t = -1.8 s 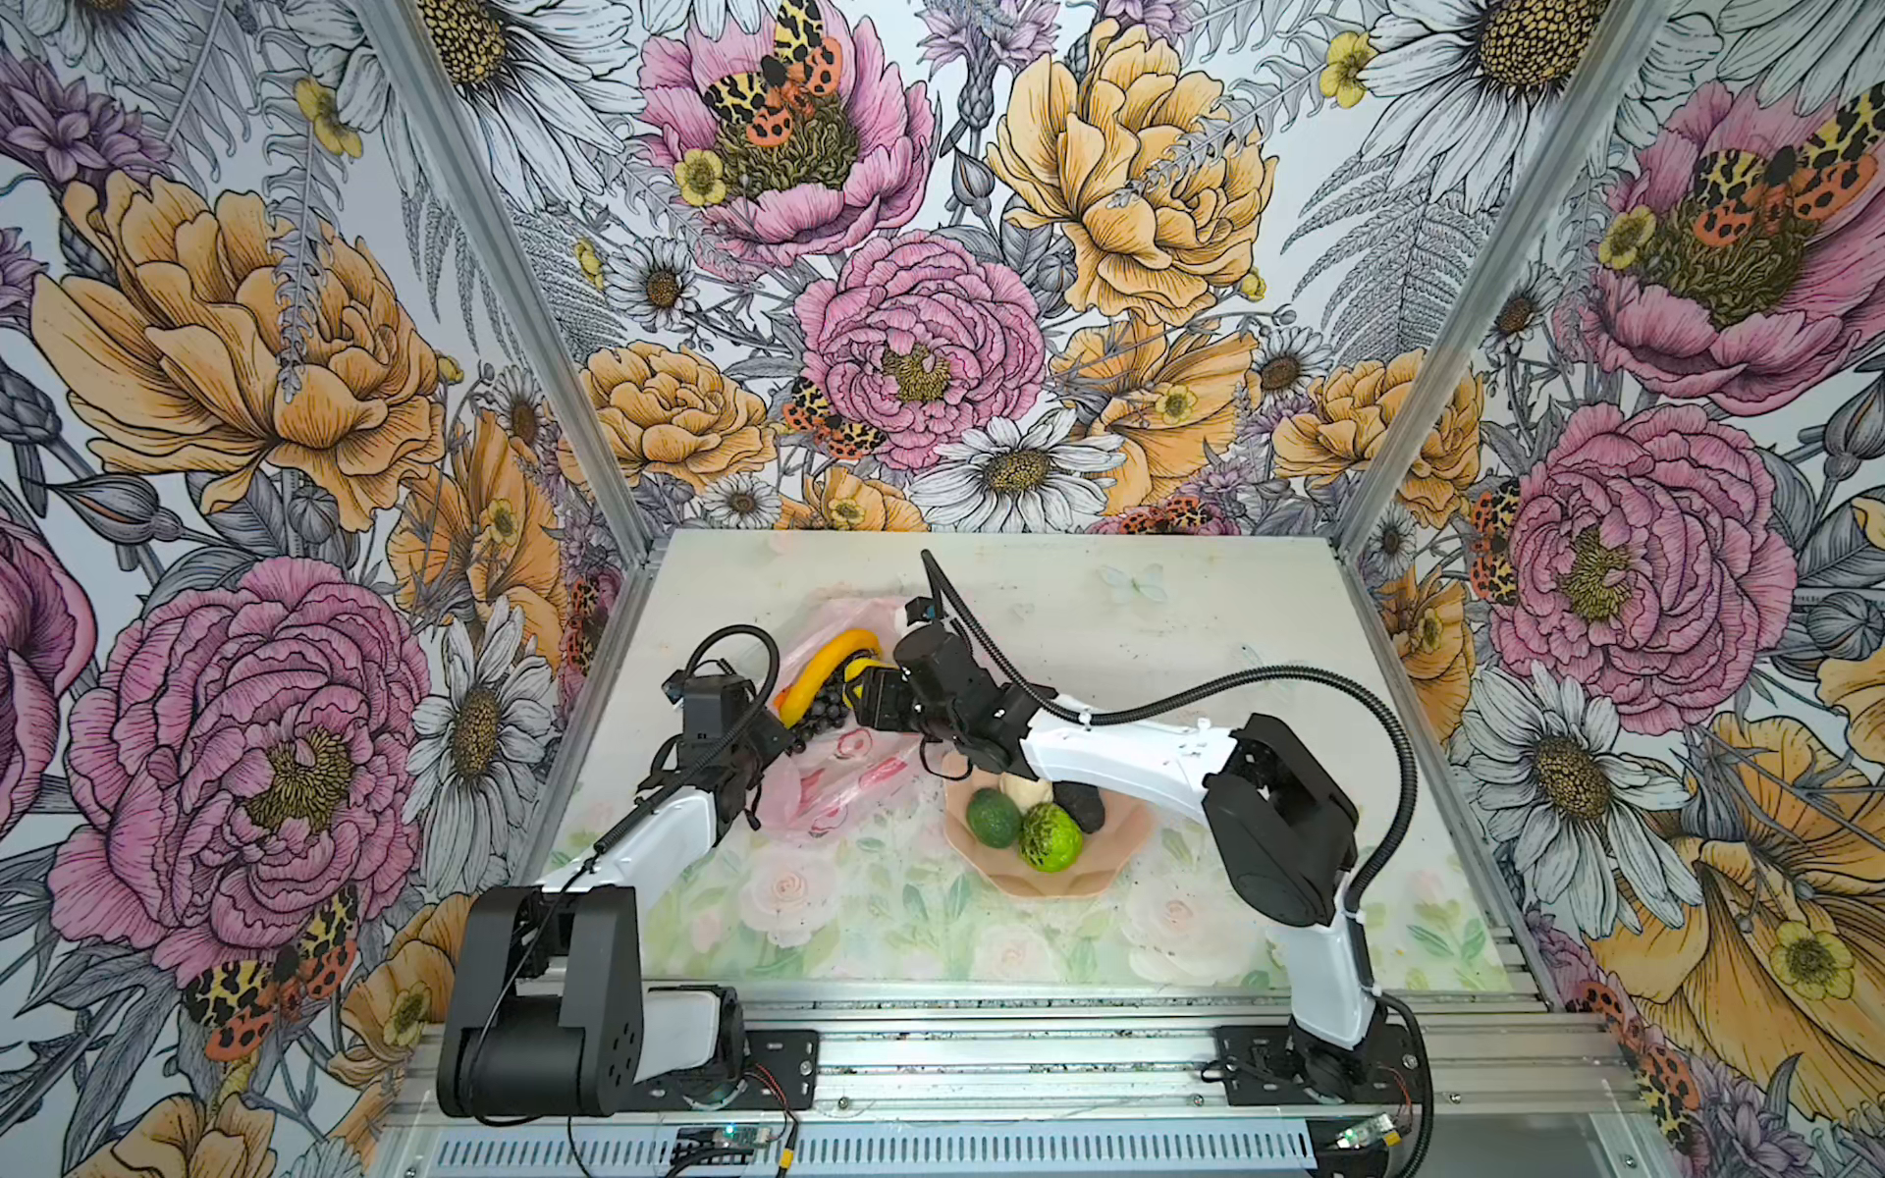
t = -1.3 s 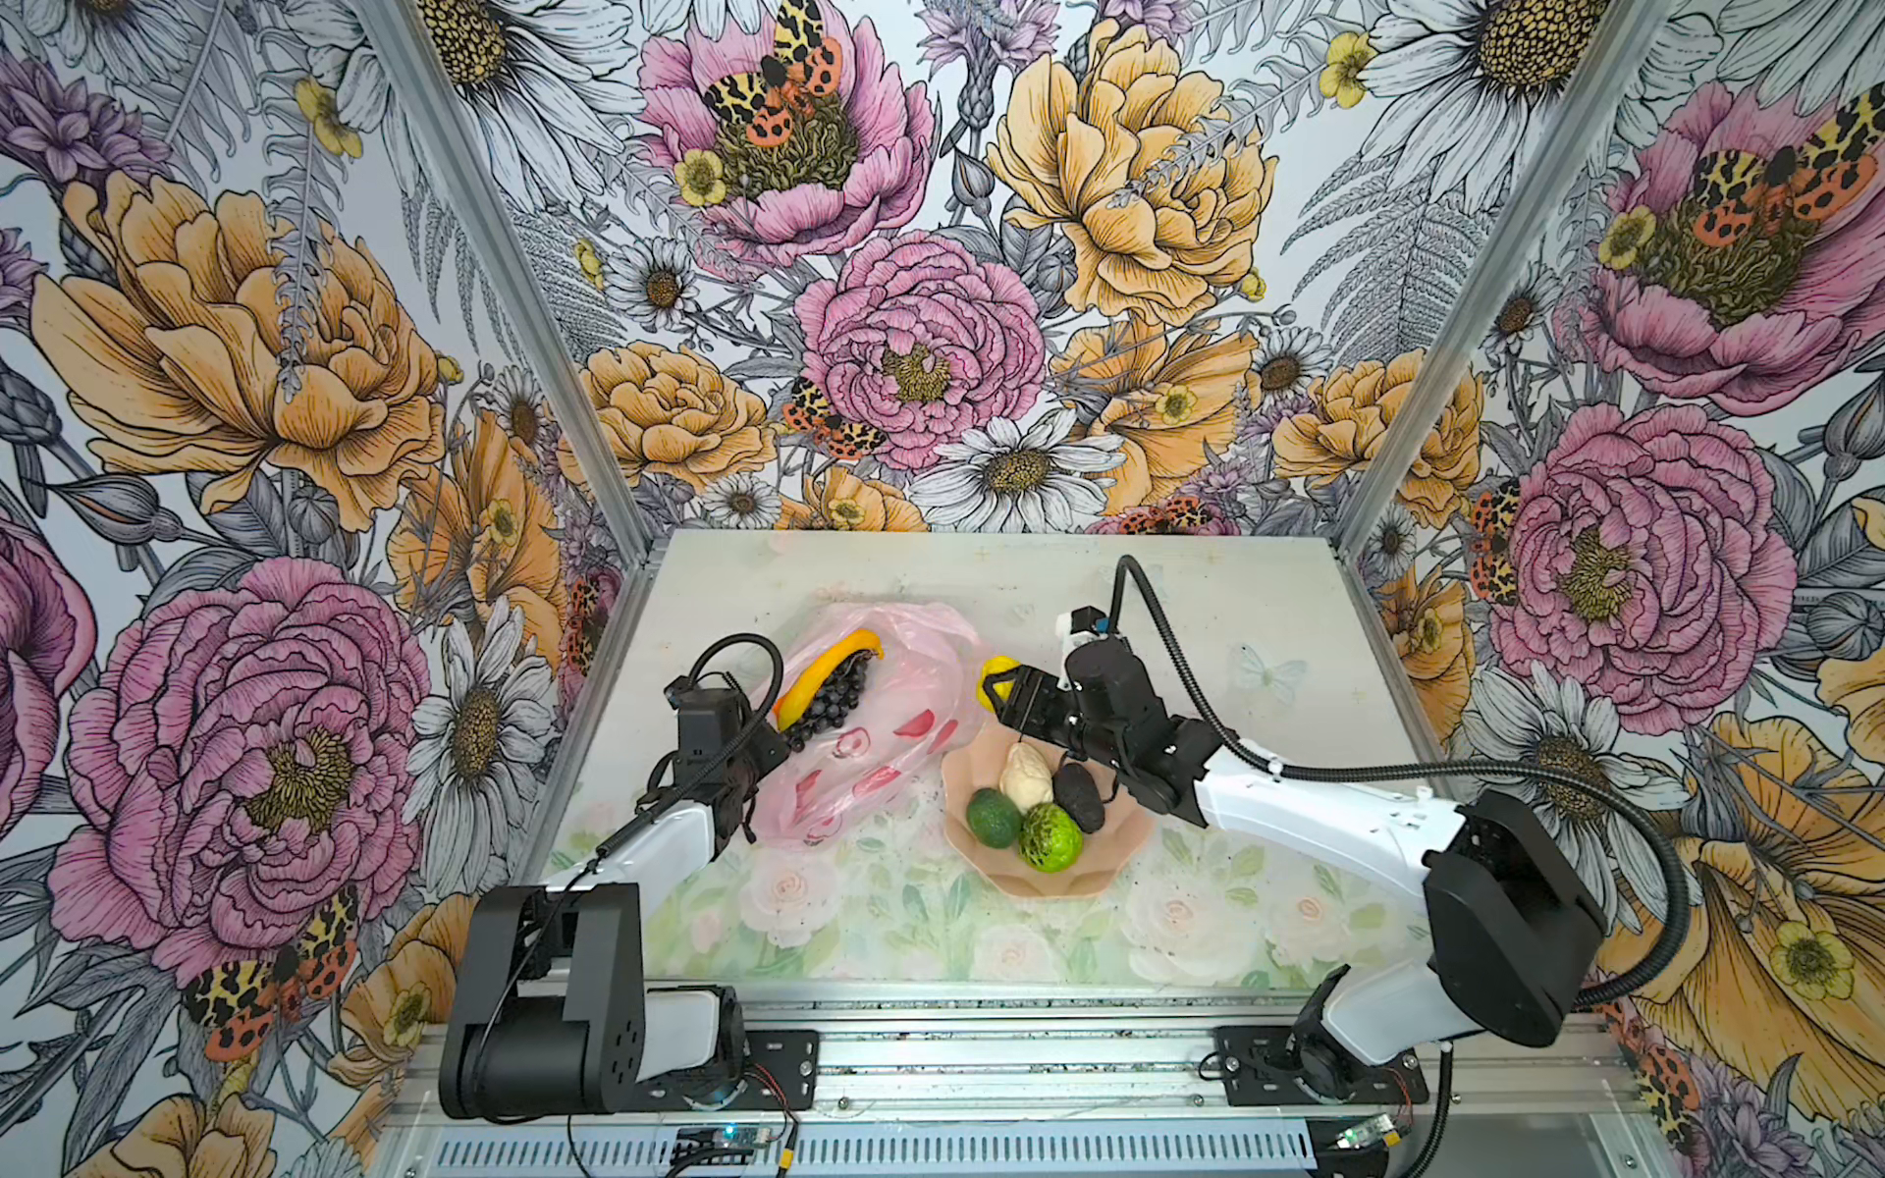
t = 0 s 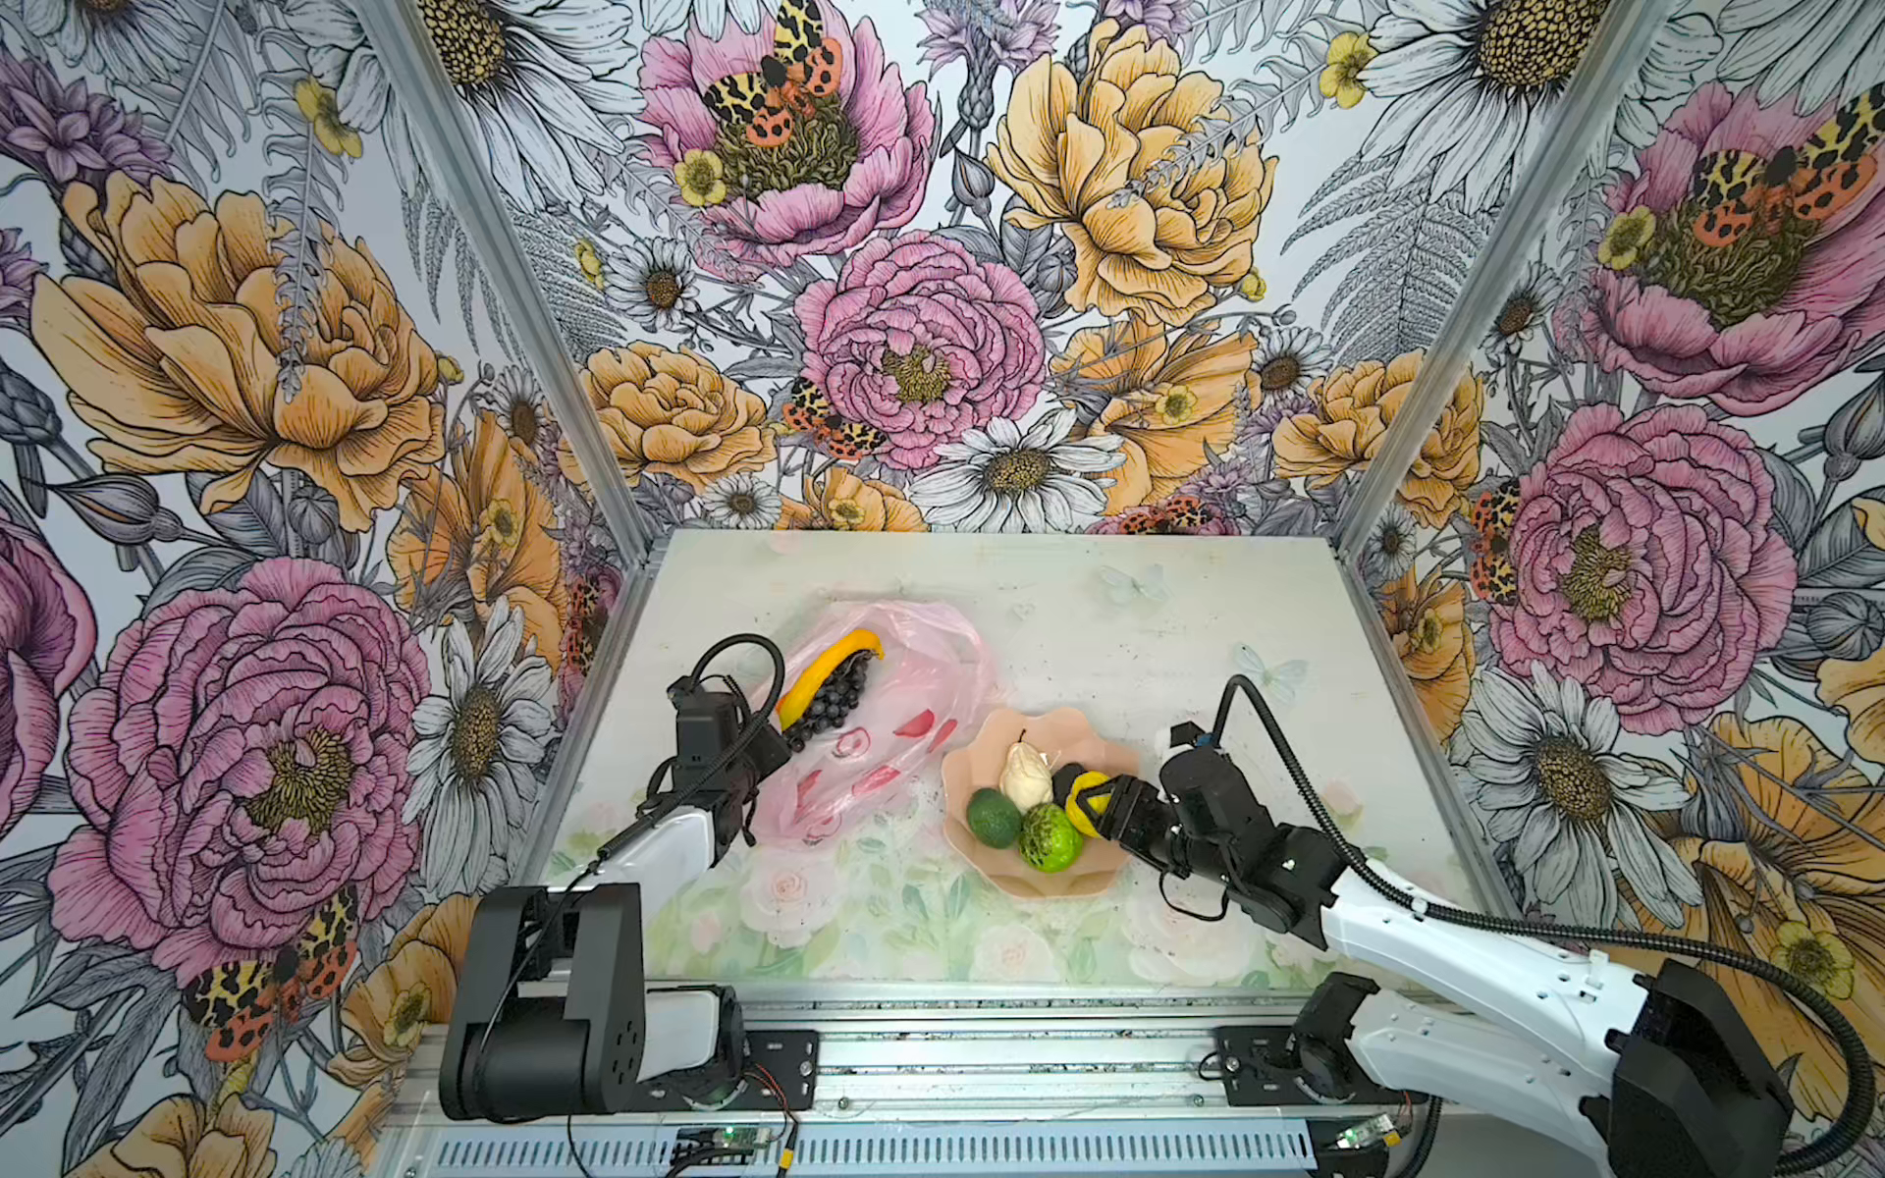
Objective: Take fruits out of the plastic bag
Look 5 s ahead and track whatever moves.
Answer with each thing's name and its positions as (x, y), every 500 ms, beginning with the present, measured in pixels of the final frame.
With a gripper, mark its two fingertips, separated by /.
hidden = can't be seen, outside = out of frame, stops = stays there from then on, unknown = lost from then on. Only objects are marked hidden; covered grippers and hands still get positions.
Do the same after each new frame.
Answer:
yellow banana: (822, 669) (822, 669) (822, 669) (822, 669) (822, 669) (822, 669) (822, 669) (822, 674) (817, 691) (813, 710) hidden
bunch of dark grapes: (828, 701) (828, 701) (828, 701) (828, 701) (828, 701) (828, 701) (828, 701) (830, 701) (828, 717) (825, 733) (818, 751)
pink plastic bag: (869, 716) (869, 716) (869, 716) (869, 716) (869, 716) (869, 716) (869, 716) (872, 721) (866, 731) (860, 742) (850, 760)
robot's left gripper: (766, 735)/(766, 734) (766, 734)/(766, 734) (766, 734)/(766, 734) (766, 736)/(766, 736) (766, 736)/(766, 736) (766, 736)/(766, 736) (767, 736)/(767, 736) (769, 743)/(769, 743) (760, 763)/(760, 763) (754, 788)/(754, 788) (757, 796)/(757, 796)
robot's right gripper: (1080, 800)/(1111, 820) (1082, 828)/(1116, 849) (1077, 826)/(1119, 852) (1089, 825)/(1133, 850) (1103, 820)/(1145, 843) (1115, 806)/(1151, 824) (1112, 791)/(1148, 806) (1021, 706)/(1065, 712) (889, 709)/(930, 705) (810, 727)/(847, 721) (758, 742)/(782, 736)

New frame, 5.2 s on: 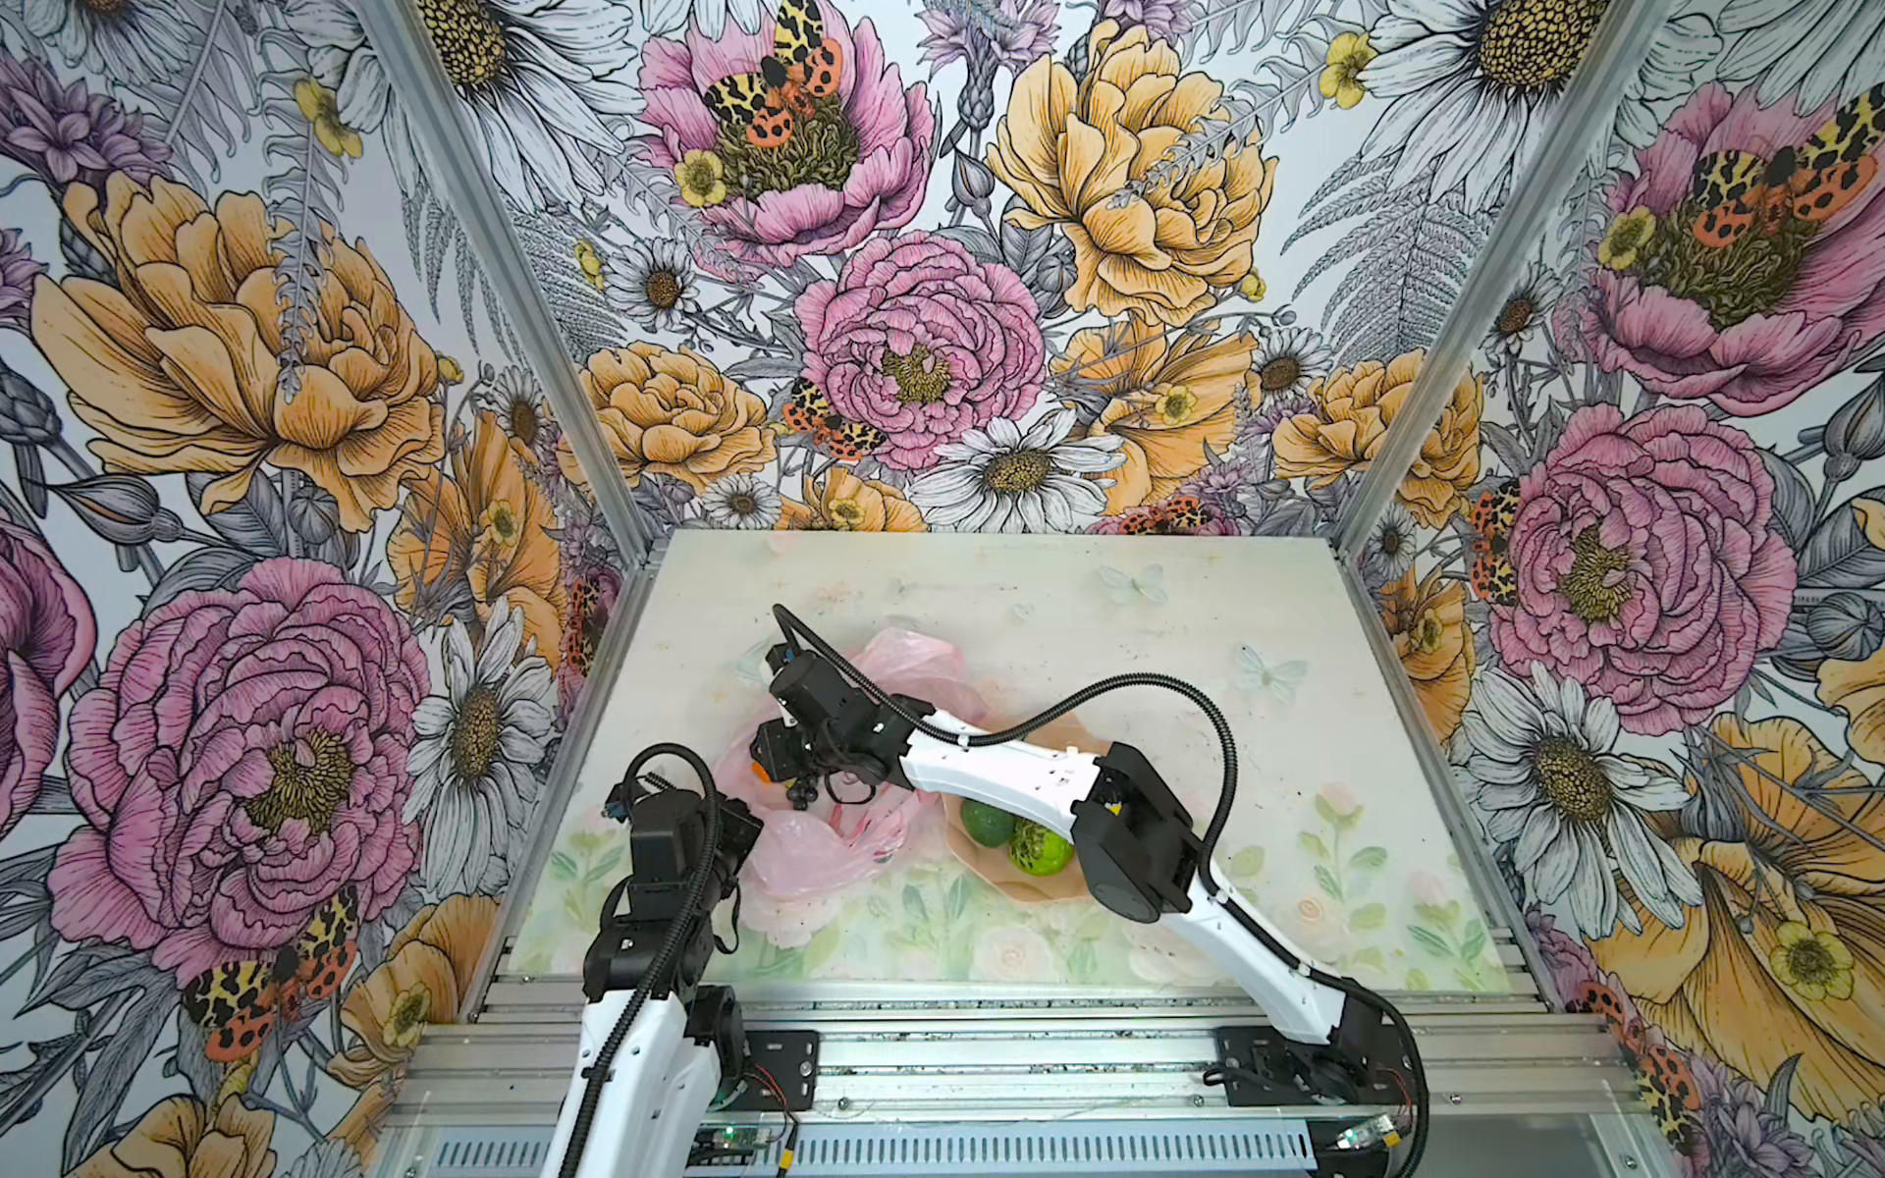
small orange: (769, 766) hidden hidden (789, 754) (791, 758) (792, 758) (792, 731) (836, 730) hidden hidden (1060, 730)
bunch of dark grapes: (816, 757) (822, 754) (828, 748) (833, 745) (838, 745) (837, 743) (830, 733) (825, 725) stops
robot's left gripper: (742, 805)/(742, 805) (743, 814)/(743, 814) (746, 821)/(746, 821) (752, 822)/(752, 822) (754, 825)/(754, 825) (756, 820)/(756, 820) (733, 770)/(733, 770) stops
robot's right gripper: (753, 748)/(776, 742) (754, 739)/(781, 730) (766, 743)/(795, 733) (776, 731)/(805, 721) (778, 718)/(788, 715) (778, 719)/(779, 719) (771, 682)/(771, 682) (810, 687)/(811, 687) (924, 685)/(924, 685) (1019, 695)/(1020, 695) (1061, 693)/(1061, 693)

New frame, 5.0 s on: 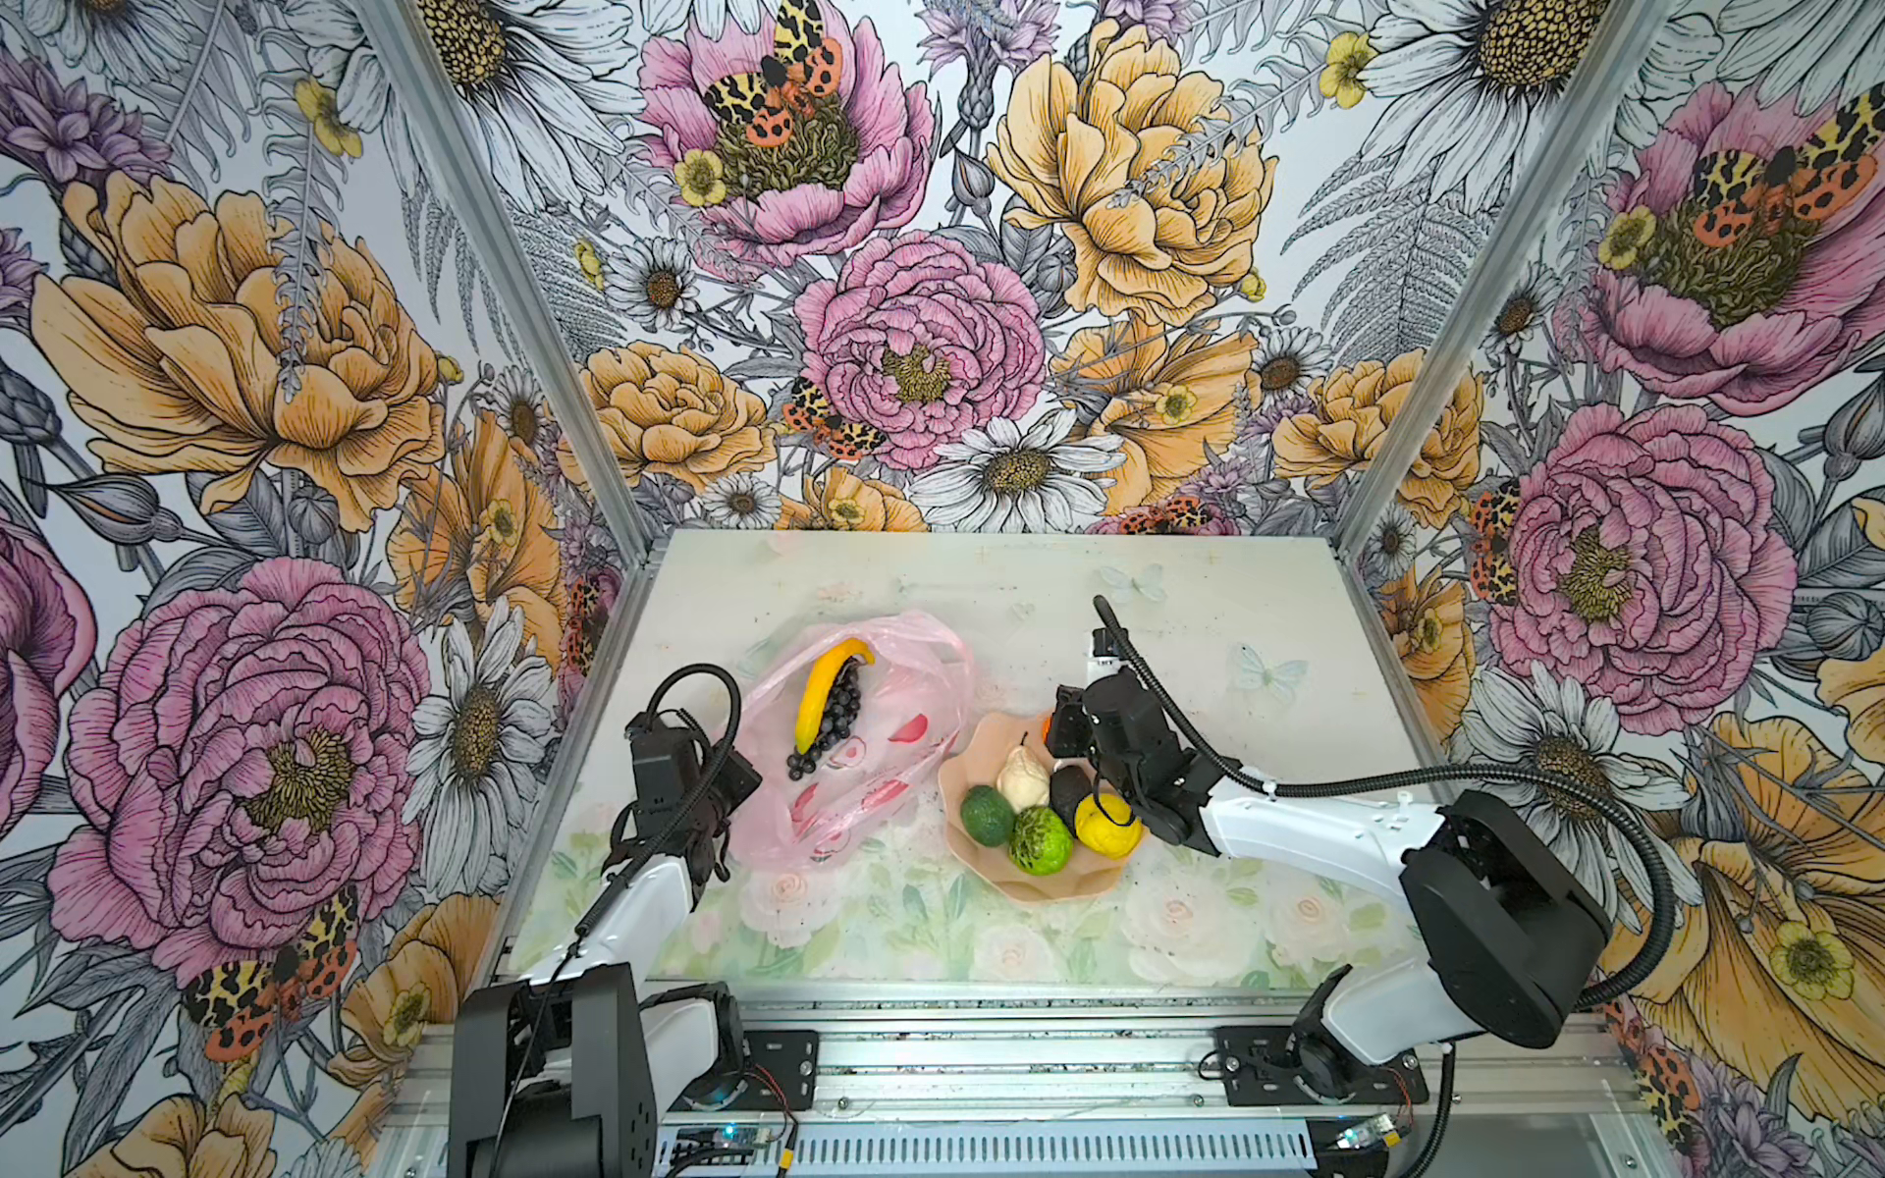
small orange: (1060, 730) (1069, 742) (1081, 736) (1088, 755) (1090, 760) hidden hidden hidden hidden hidden hidden
robot's left gripper: (740, 759)/(740, 759) (740, 759)/(740, 759) (740, 759)/(740, 759) (740, 759)/(740, 759) (742, 759)/(742, 759) (756, 759)/(756, 759) (791, 767)/(791, 767) (793, 787)/(793, 787) stops
robot's right gripper: (1060, 693)/(1061, 693) (1063, 707)/(1064, 707) (1081, 700)/(1082, 700) (1094, 721)/(1095, 721) (1095, 723)/(1116, 726) (1031, 696)/(1072, 696) (897, 686)/(933, 685) (829, 692)/(863, 694) (817, 707)/(848, 708) stops

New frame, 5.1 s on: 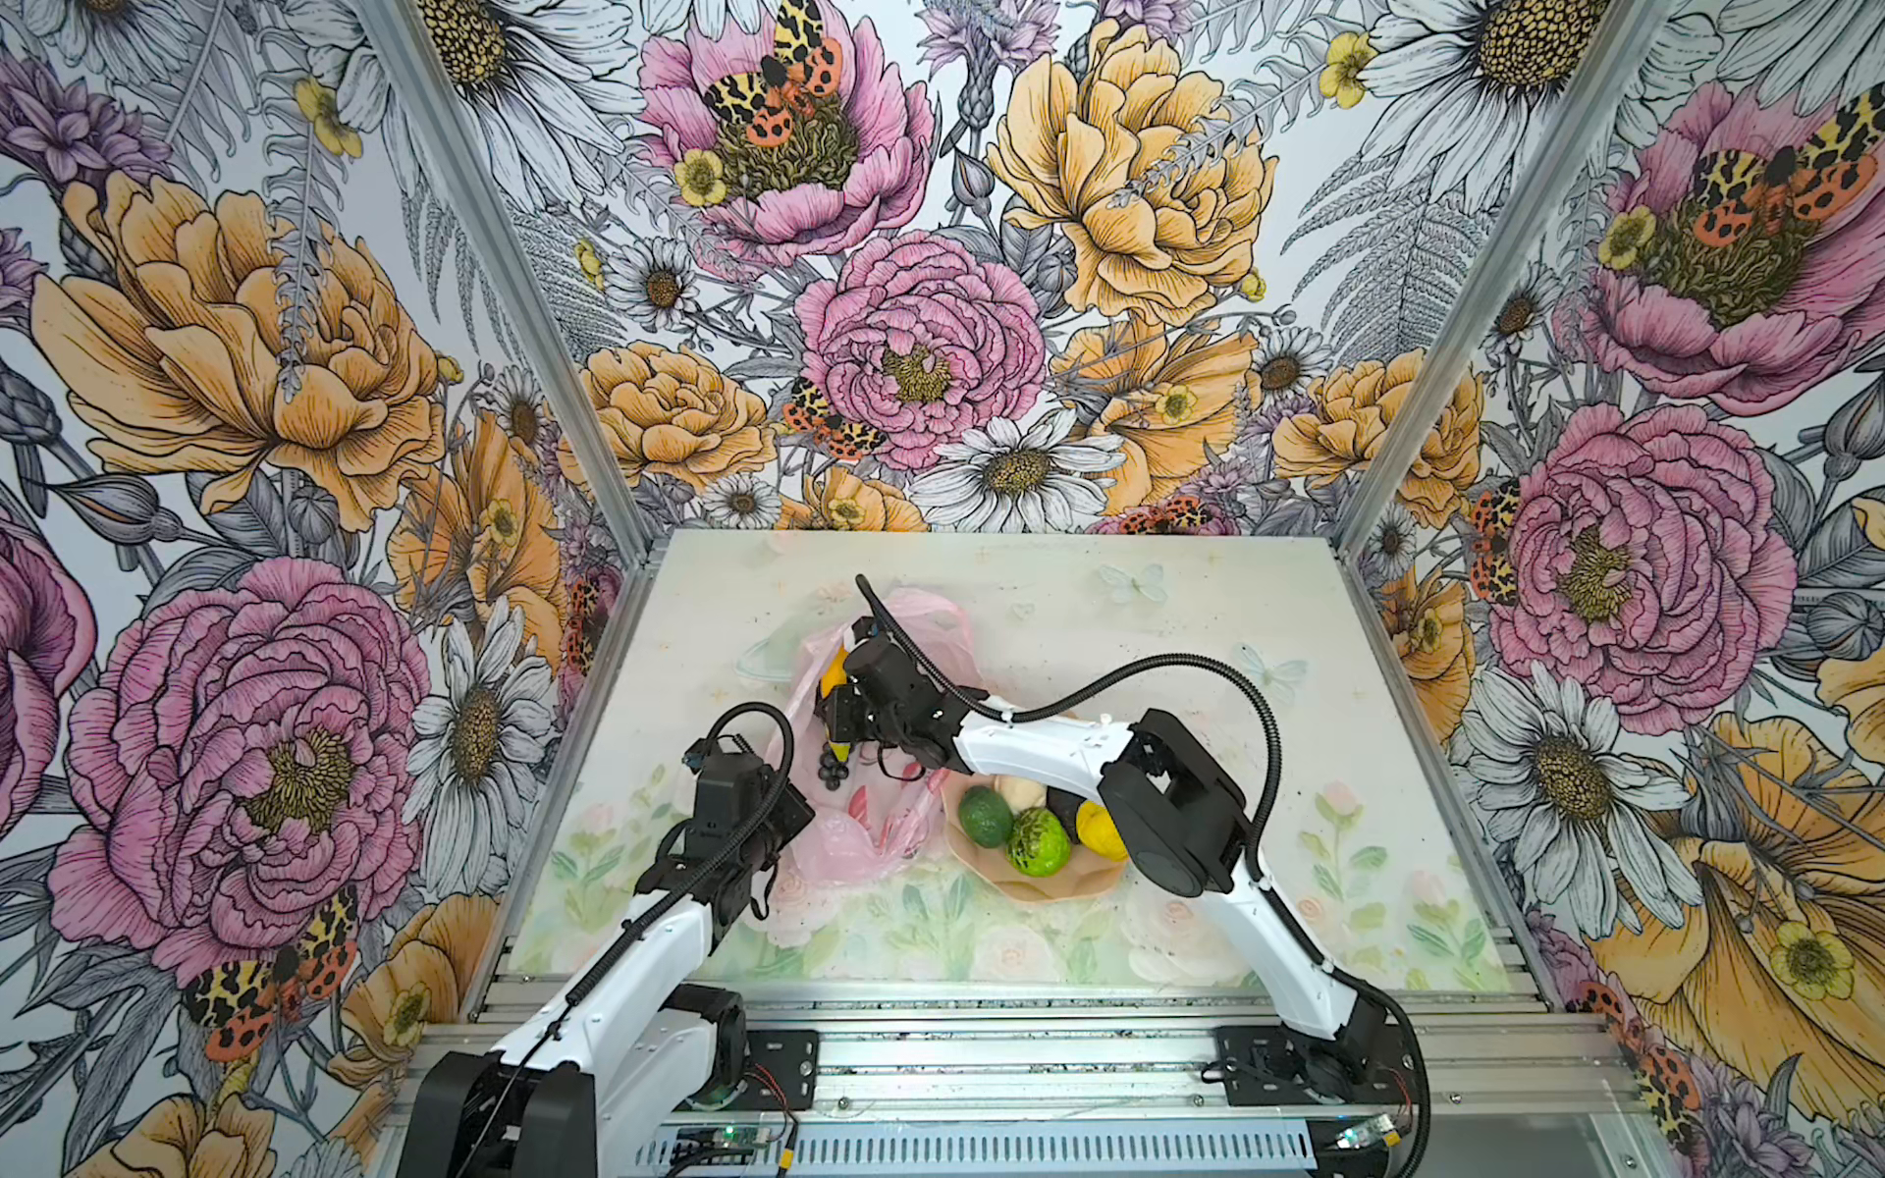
yellow banana: (836, 701) (841, 685) (863, 709) (926, 708) (991, 741) (998, 769) (990, 769) stops
robot's left gripper: (794, 795)/(794, 795) (780, 776)/(780, 776) (776, 751)/(776, 751) stops
robot's right gripper: (821, 707)/(838, 707) (830, 701)/(848, 700) (838, 739)/(856, 735) (919, 735)/(937, 731) (976, 758)/(995, 760) (980, 777)/(999, 781) (971, 782)/(994, 788) (965, 779)/(994, 786) (951, 770)/(980, 777) (950, 761)/(983, 764) (876, 707)/(909, 706)

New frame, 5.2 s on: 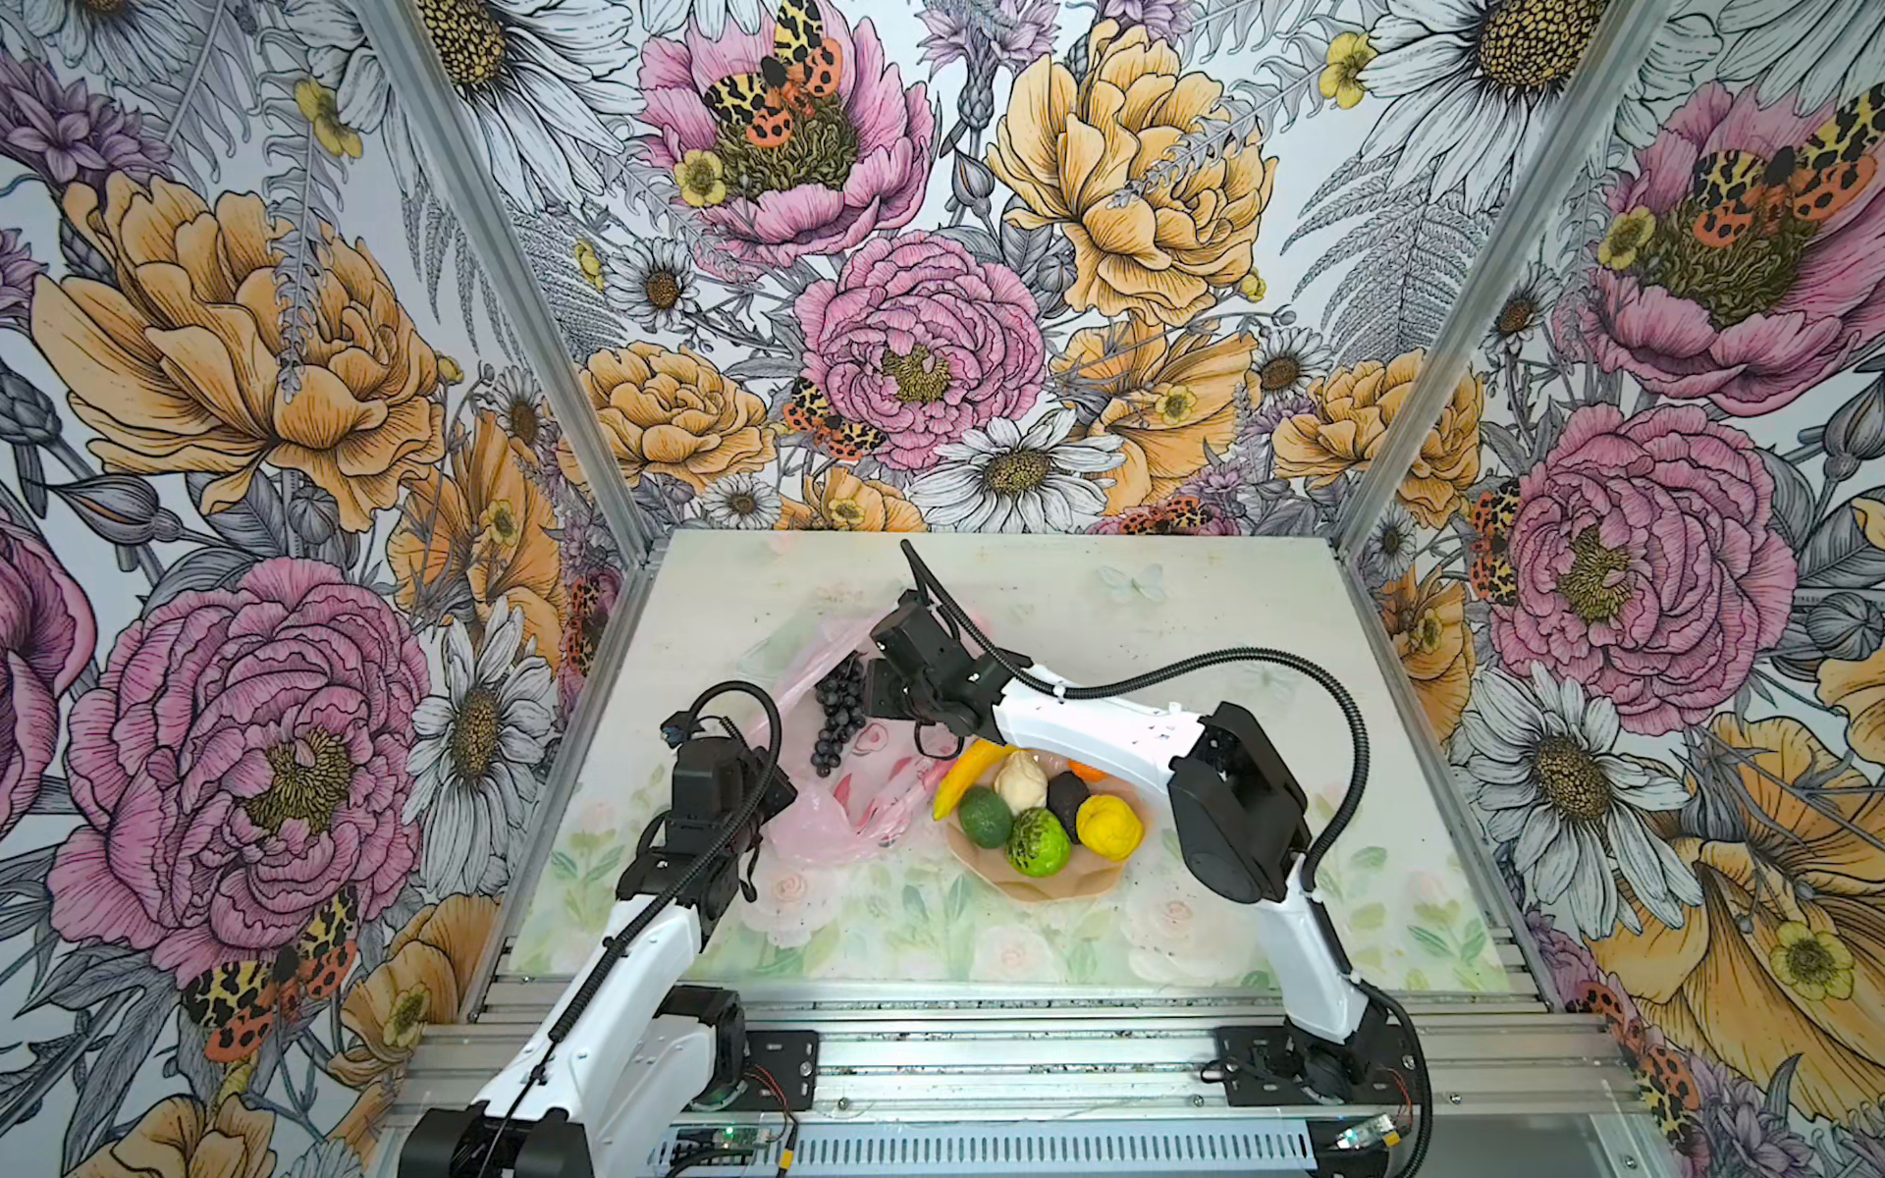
bunch of dark grapes: (839, 713) (836, 722) (836, 722) (836, 722) (836, 722) (836, 722) (834, 723) (834, 717) (837, 702) (856, 664) (891, 643)
pink plastic bag: (869, 730) (866, 736) (866, 736) (866, 736) (866, 736) (866, 736) (865, 735) (863, 727) (860, 708) (845, 685) (838, 673)
robot's left gripper: (770, 764)/(770, 764) (773, 774)/(774, 774) (773, 777)/(773, 777) (771, 774)/(771, 774) (772, 776)/(772, 776) (772, 777)/(772, 777) (774, 784)/(774, 784) (769, 766)/(769, 766) (764, 714)/(764, 714) (751, 692)/(751, 692) (735, 691)/(735, 691)
robot's right gripper: (861, 687)/(892, 689) (836, 666)/(865, 671) (837, 660)/(857, 664) (852, 656)/(863, 659) (853, 653)/(859, 654) (853, 655)/(858, 656) (854, 661)/(855, 661) (835, 656)/(836, 656) (833, 669)/(834, 669) (844, 627)/(845, 627) (890, 589)/(891, 589)

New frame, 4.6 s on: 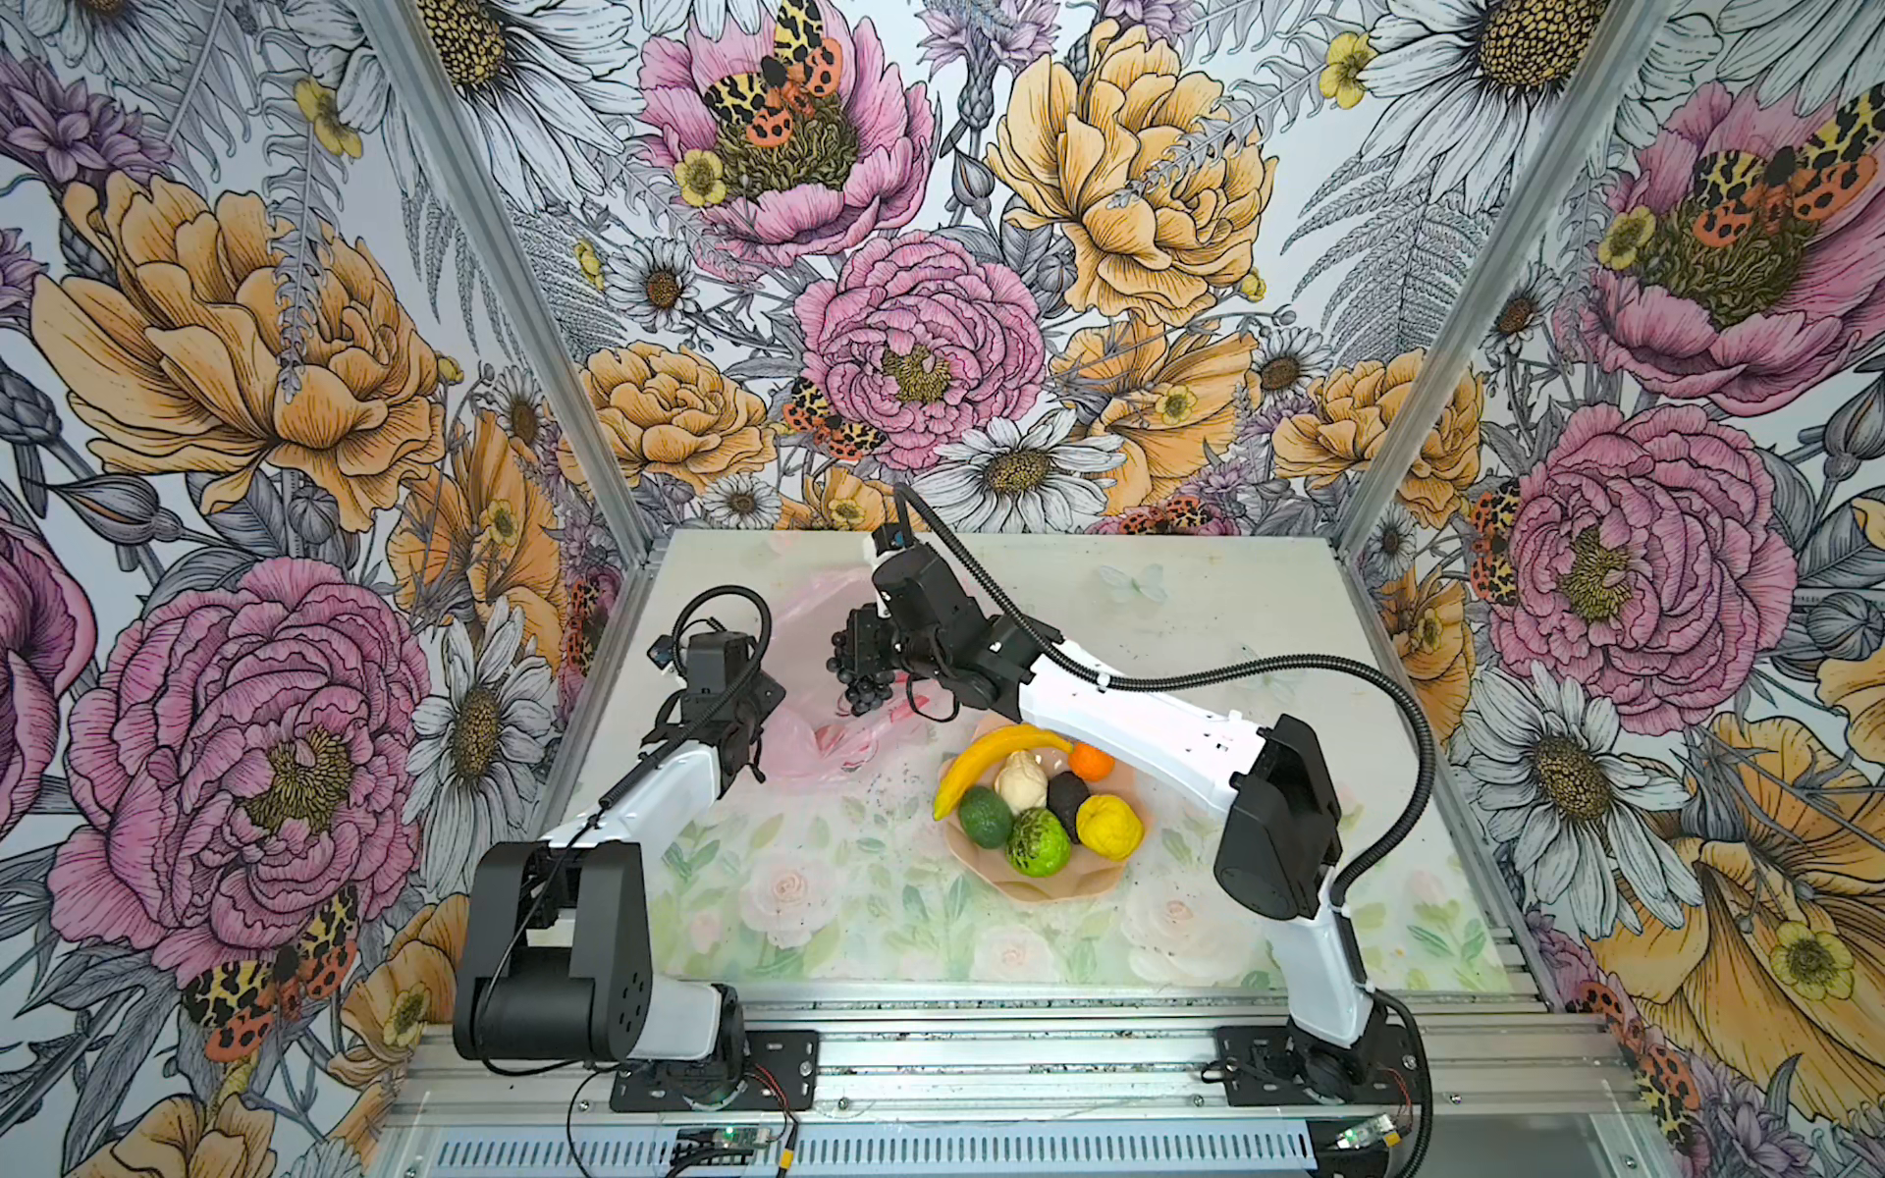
bunch of dark grapes: (860, 657) (898, 639) (963, 663) (1001, 745) (995, 780) (990, 801) (1002, 799) (1015, 797) stops
robot's left gripper: (750, 690)/(750, 689) (730, 692)/(730, 692) (715, 714)/(715, 714) (720, 749)/(721, 749) (721, 768)/(721, 768) (722, 769)/(722, 769) (723, 768)/(724, 768) (724, 770)/(725, 770) (724, 770)/(725, 770) (724, 770)/(725, 770) (744, 767)/(745, 766)
robot's right gripper: (851, 623)/(852, 623) (907, 582)/(908, 582) (980, 605)/(980, 604) (1004, 673)/(1005, 673) (998, 741)/(999, 740) (1000, 765)/(1000, 765) (1011, 767)/(1011, 766) (1043, 749)/(1044, 749) (1063, 751)/(1064, 751) (1060, 759)/(1067, 757) (1064, 745)/(1099, 738)

